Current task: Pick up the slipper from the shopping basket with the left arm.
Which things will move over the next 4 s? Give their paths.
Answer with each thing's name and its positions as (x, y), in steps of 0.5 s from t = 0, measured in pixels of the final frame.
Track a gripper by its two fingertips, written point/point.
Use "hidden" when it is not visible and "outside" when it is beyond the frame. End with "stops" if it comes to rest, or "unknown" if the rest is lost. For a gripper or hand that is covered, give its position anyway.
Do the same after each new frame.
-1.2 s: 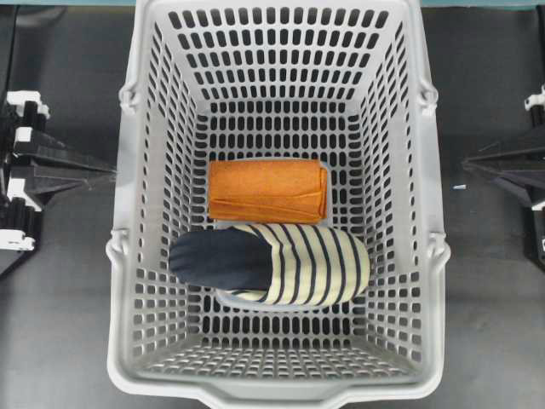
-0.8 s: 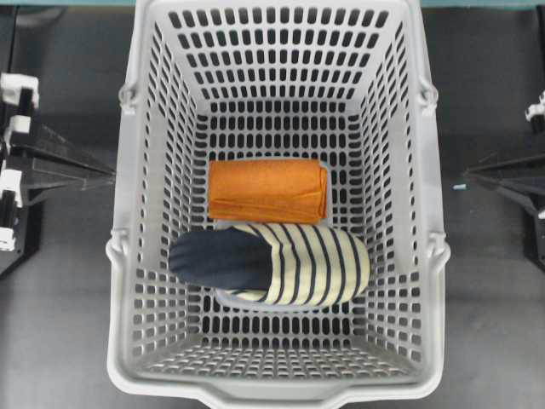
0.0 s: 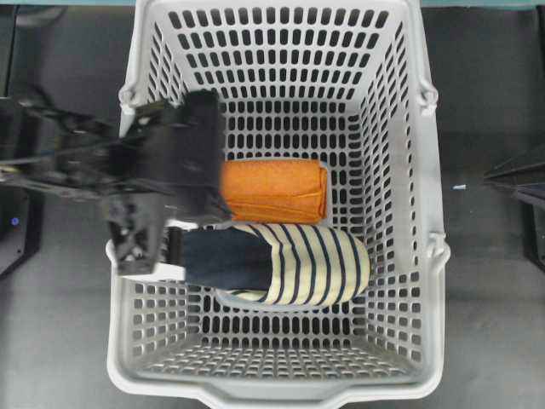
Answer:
striped slipper with navy insole: (269, 264) (269, 264) (269, 264) (269, 264) (271, 255) (272, 245) (274, 238) stops
left gripper: (181, 170)/(175, 249) (260, 179)/(252, 269) (276, 214)/(272, 299) (274, 225)/(271, 295) (275, 215)/(273, 281) (277, 204)/(274, 266) (278, 196)/(276, 255) stops
right gripper: (484, 176)/(484, 181) (480, 151)/(490, 204) (486, 150)/(496, 203) (485, 151)/(494, 204) (488, 149)/(498, 203) (492, 147)/(502, 202) stops

